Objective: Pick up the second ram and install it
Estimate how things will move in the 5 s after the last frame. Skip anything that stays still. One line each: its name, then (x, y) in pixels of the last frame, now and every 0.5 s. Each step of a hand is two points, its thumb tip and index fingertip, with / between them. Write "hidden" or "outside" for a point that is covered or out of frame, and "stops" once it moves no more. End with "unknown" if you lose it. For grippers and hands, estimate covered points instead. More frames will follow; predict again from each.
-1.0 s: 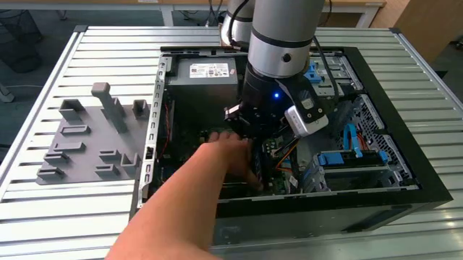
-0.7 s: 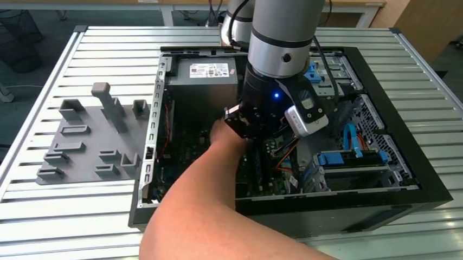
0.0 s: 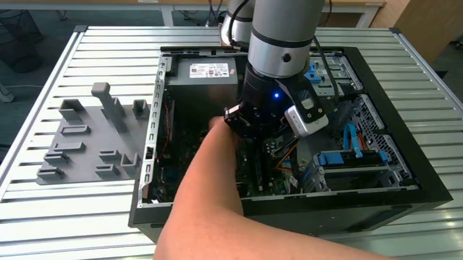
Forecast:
human hand: (245, 140)/(239, 125) (246, 139)/(241, 125) (247, 140)/(243, 126) (249, 143)/(244, 129) (249, 143)/(244, 129) (247, 146)/(239, 131) (244, 149)/(235, 135) (246, 152)/(243, 139) (248, 155)/(251, 143) (251, 158)/(258, 148) outside

